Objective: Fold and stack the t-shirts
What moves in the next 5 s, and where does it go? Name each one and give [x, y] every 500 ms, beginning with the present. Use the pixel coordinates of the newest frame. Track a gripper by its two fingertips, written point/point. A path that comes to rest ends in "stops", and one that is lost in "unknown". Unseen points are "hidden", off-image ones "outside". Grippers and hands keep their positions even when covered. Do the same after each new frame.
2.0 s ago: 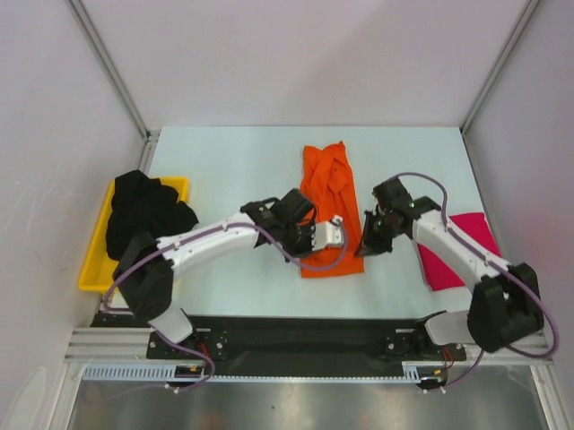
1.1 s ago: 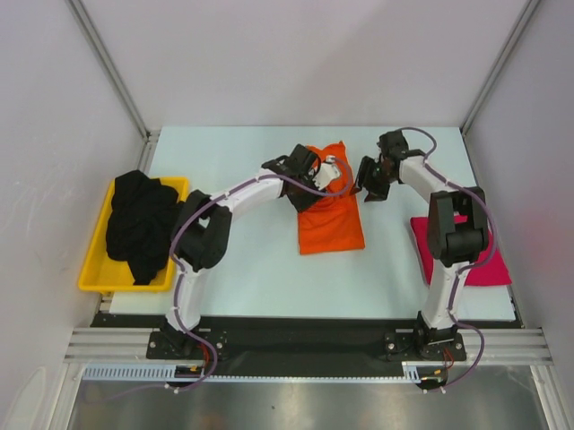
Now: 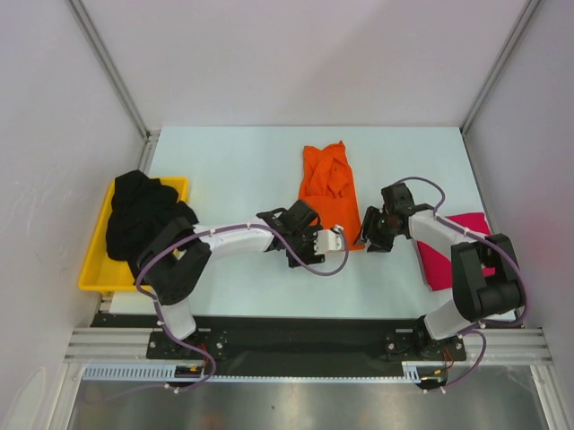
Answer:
orange t-shirt: [329, 200] [333, 212] [338, 224] [335, 239] [335, 233] [337, 223] [337, 220] [337, 220] [337, 213] stops
robot's left gripper: [306, 248]/[307, 265] [307, 250]/[307, 254] [300, 261]/[300, 261] [290, 272]/[290, 272] [305, 207]/[305, 207] [309, 192]/[309, 192] [294, 175]/[308, 185] [317, 187]/[326, 195] [318, 194]/[327, 201] [306, 179]/[324, 190] [284, 162]/[304, 178]
robot's right gripper: [355, 243]/[368, 249] [359, 246]/[361, 248] [361, 264]/[361, 264] [364, 280]/[364, 280] [368, 223]/[368, 223] [369, 204]/[369, 204] [375, 183]/[388, 190] [346, 202]/[350, 205] [341, 194]/[346, 198] [356, 172]/[373, 182] [355, 203]/[374, 213]

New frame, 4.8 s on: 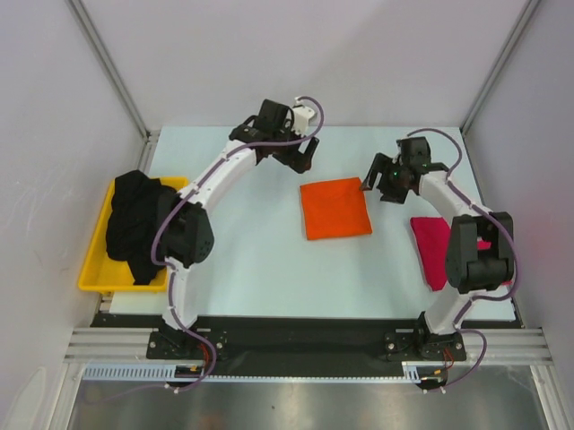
orange t-shirt: [335, 209] [335, 209] [342, 220] [379, 248] [400, 244] [421, 240] [434, 242] [444, 241] [451, 243] [454, 246] [458, 250]
robot's left gripper: [289, 153]/[310, 168] [278, 179]/[298, 194] [276, 175]/[297, 192] [276, 168]/[296, 187] [276, 160]/[296, 180] [275, 155]/[296, 175] [272, 152]/[293, 172] stops
robot's right gripper: [361, 189]/[381, 198] [348, 207]/[356, 213] [359, 222]/[359, 222] [399, 243]/[399, 243] [418, 234]/[418, 234] [437, 229]/[437, 229] [453, 236]/[453, 236] [466, 232]/[466, 232] [472, 239]/[472, 239] [479, 248]/[479, 248] [484, 246]/[484, 246]

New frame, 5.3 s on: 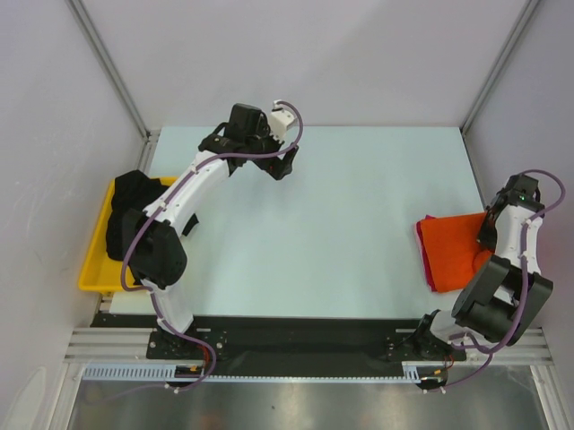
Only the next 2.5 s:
robot's left gripper: [270, 152]/[291, 170] [269, 152]/[290, 171] [267, 155]/[288, 174] [237, 157]/[261, 176] [199, 203]/[227, 224] [184, 229]/[213, 246]
robot's right gripper: [488, 251]/[488, 251] [501, 238]/[523, 247] [491, 263]/[491, 263] [487, 227]/[511, 250] [458, 224]/[484, 249] [447, 224]/[474, 247]

